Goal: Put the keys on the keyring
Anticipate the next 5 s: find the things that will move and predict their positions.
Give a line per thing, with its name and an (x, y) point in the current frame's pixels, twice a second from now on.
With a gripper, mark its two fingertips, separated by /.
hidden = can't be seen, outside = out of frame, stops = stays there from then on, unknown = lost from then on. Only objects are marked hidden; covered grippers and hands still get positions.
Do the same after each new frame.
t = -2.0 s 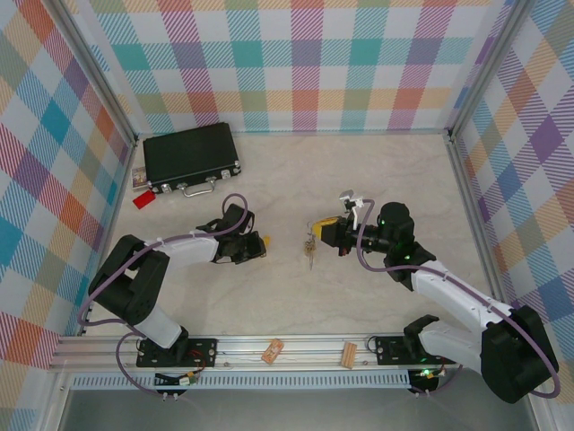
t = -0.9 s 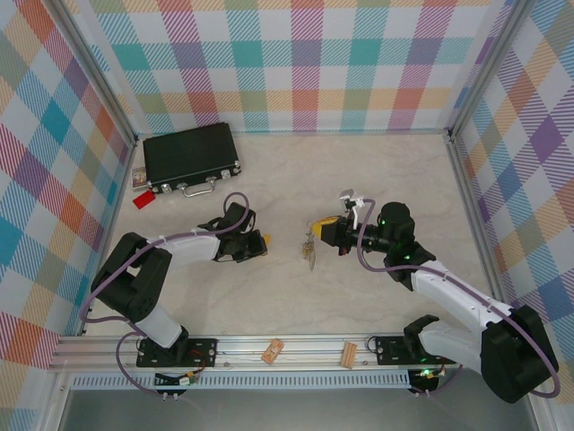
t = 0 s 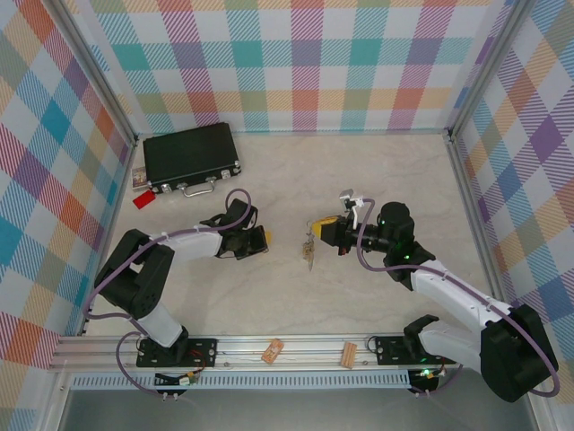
metal keyring holder with keys: (309, 246) (309, 245) (309, 244) (309, 244) (310, 243) (306, 245) (300, 249) (299, 257) stops
small yellow-headed key: (266, 249) (261, 236) (271, 233) (275, 231) (284, 231) (283, 231) (287, 240) (290, 243) stops
robot's left gripper: (262, 246)/(263, 246) (257, 232)/(257, 231) (263, 225)/(263, 225) (272, 225)/(272, 225) (281, 224)/(281, 224) (279, 225)/(279, 225) (283, 236)/(283, 236) (287, 240)/(287, 240) stops
robot's right gripper: (313, 226)/(313, 226) (313, 225)/(313, 225) (313, 226)/(313, 226) (313, 226)/(313, 226) (314, 224)/(314, 224) (309, 228)/(309, 228) (302, 227)/(302, 227) (301, 240)/(301, 240) stops

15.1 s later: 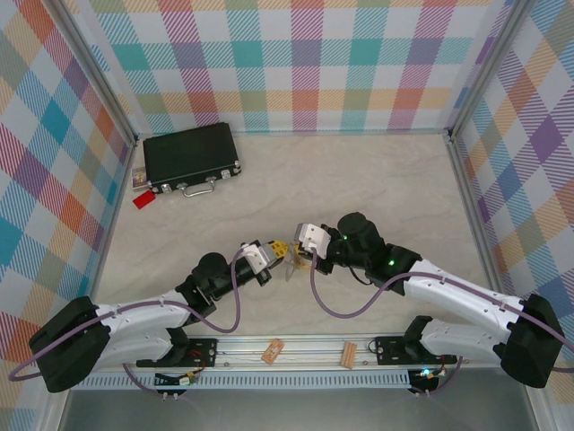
metal keyring holder with keys: (292, 260) (293, 261) (293, 261) (295, 255) (298, 248) (302, 237) (303, 227) (298, 224) (298, 227) stops
small yellow-headed key: (291, 248) (292, 250) (294, 252) (297, 252) (301, 249) (307, 239) (307, 230) (301, 229) stops
robot's left gripper: (287, 246)/(287, 246) (289, 249)/(289, 249) (289, 249)/(289, 249) (289, 245)/(295, 256) (277, 229)/(287, 243) (274, 197)/(284, 208) (287, 189)/(292, 197) (290, 194)/(293, 202) (295, 198)/(296, 203) (296, 201)/(296, 201) (296, 205)/(296, 205)
robot's right gripper: (296, 246)/(296, 246) (295, 247)/(295, 247) (296, 246)/(296, 246) (297, 241)/(297, 241) (298, 233)/(298, 232) (311, 214)/(311, 214) (307, 205)/(307, 205) (303, 202)/(303, 202) (302, 202)/(302, 202) (302, 202)/(302, 202) (309, 208)/(313, 202)

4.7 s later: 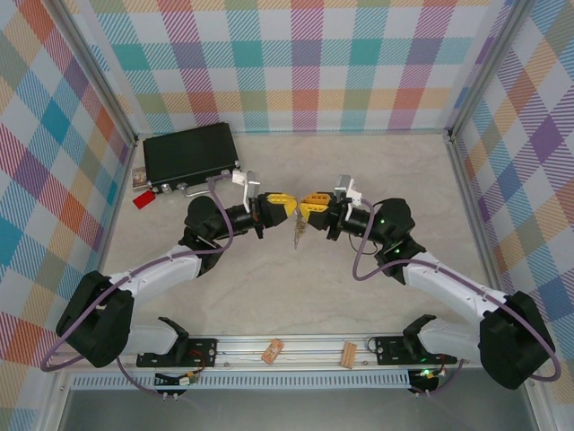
metal keyring holder with keys: (299, 224) (296, 231) (296, 235) (295, 237) (295, 238) (294, 241) (298, 239) (296, 225) (291, 223) (294, 221) (293, 228)
small yellow-headed key: (300, 228) (300, 236) (297, 243) (298, 242) (298, 241) (301, 246) (304, 243) (301, 226) (295, 235) (288, 225) (290, 244)
robot's left gripper: (296, 201)/(296, 201) (295, 209)/(295, 209) (294, 214)/(294, 214) (293, 217)/(293, 217) (294, 218)/(294, 218) (293, 217)/(295, 220) (280, 206)/(285, 215) (286, 207)/(291, 218) (270, 200)/(278, 210) (284, 208)/(291, 219) (290, 208)/(293, 214)
robot's right gripper: (302, 205)/(303, 200) (310, 209)/(314, 202) (302, 211)/(307, 204) (298, 217)/(302, 211) (298, 222)/(299, 220) (298, 222)/(298, 222) (302, 220)/(302, 220) (299, 207)/(299, 207) (298, 201)/(298, 201) (295, 204)/(295, 204) (294, 207)/(294, 207)

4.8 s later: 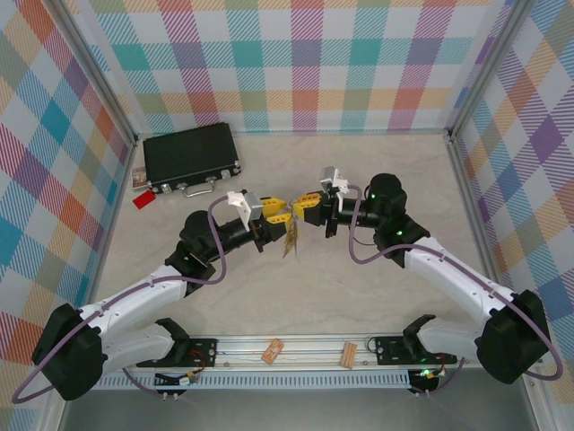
small yellow-headed key: (288, 246) (294, 240) (300, 239) (298, 238) (288, 232) (288, 235) (293, 236) stops
robot's left gripper: (286, 205)/(292, 215) (292, 213)/(293, 213) (295, 215)/(295, 215) (290, 213)/(295, 221) (279, 196)/(284, 203) (289, 195)/(292, 201) (287, 192)/(290, 197) (292, 197)/(294, 202) (294, 201)/(294, 201) (294, 201)/(294, 201) (296, 208)/(297, 211)

